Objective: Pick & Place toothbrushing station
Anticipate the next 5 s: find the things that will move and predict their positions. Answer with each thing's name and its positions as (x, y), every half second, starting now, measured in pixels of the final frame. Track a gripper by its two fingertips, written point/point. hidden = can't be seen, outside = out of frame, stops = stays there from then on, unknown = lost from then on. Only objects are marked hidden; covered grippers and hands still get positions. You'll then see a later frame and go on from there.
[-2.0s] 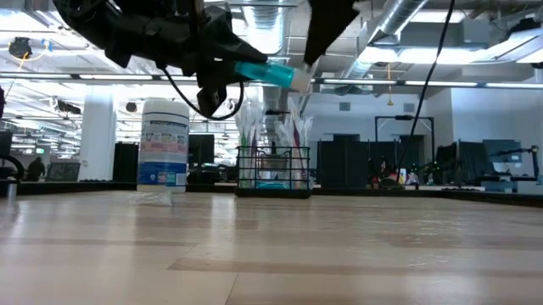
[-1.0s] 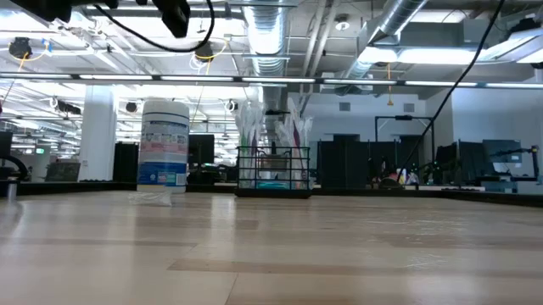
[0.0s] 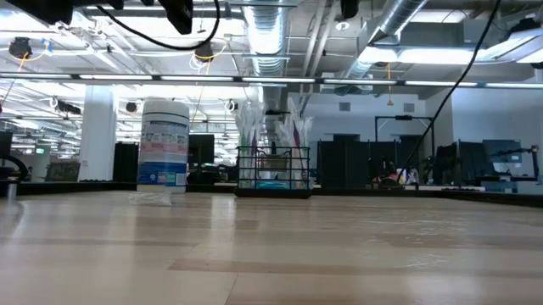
robot's right gripper: outside outside outside outside outside outside outside outside outside/(275, 6) (291, 34)/(294, 40) (280, 65)/(283, 68)

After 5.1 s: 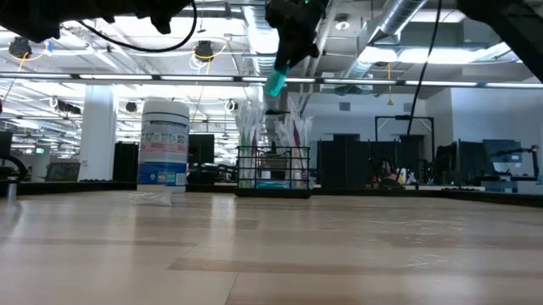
teal bottle with white cap: (280, 73) (284, 100) (281, 113) (280, 118) (278, 126) (278, 131) (279, 135) (279, 138) (278, 134) stops
robot's left gripper: outside outside outside outside outside outside outside outside outside (213, 1)/outside (214, 9)/(214, 2)
robot's right gripper: (279, 70)/(282, 72) (283, 97)/(286, 99) (280, 112)/(282, 114) (281, 118)/(283, 121) (277, 123)/(280, 125) (280, 133)/(282, 135) (279, 138)/(281, 140) (277, 132)/(279, 134) (281, 129)/(282, 131) (278, 129)/(278, 130) (273, 127)/(272, 128)

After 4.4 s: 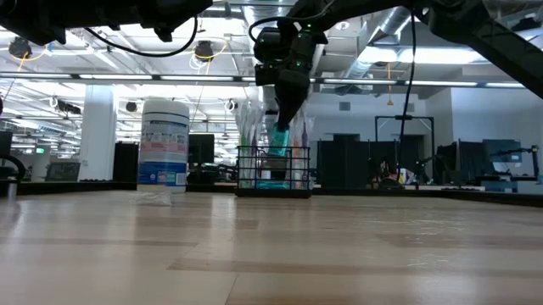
teal bottle with white cap: (279, 134) (275, 136) (271, 137) (272, 150) (271, 159) (271, 163) stops
robot's left gripper: (212, 0)/outside (214, 9)/(214, 2) stops
robot's right gripper: (280, 129)/(280, 130) (275, 128)/(274, 128) (273, 134)/(272, 135) (274, 146)/(272, 146) (272, 149)/(270, 149) (272, 147)/(271, 148) (272, 146)/(271, 147) (269, 133)/(268, 135) (281, 116)/(280, 119) (312, 70)/(313, 76) outside

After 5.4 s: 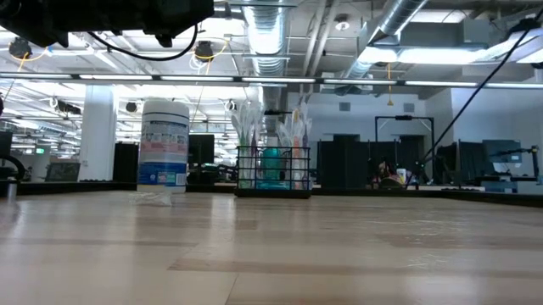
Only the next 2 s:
robot's right gripper: outside (372, 14)/(377, 19) (388, 19)/(386, 28) (425, 44)/(421, 52) (419, 101)/(416, 105)

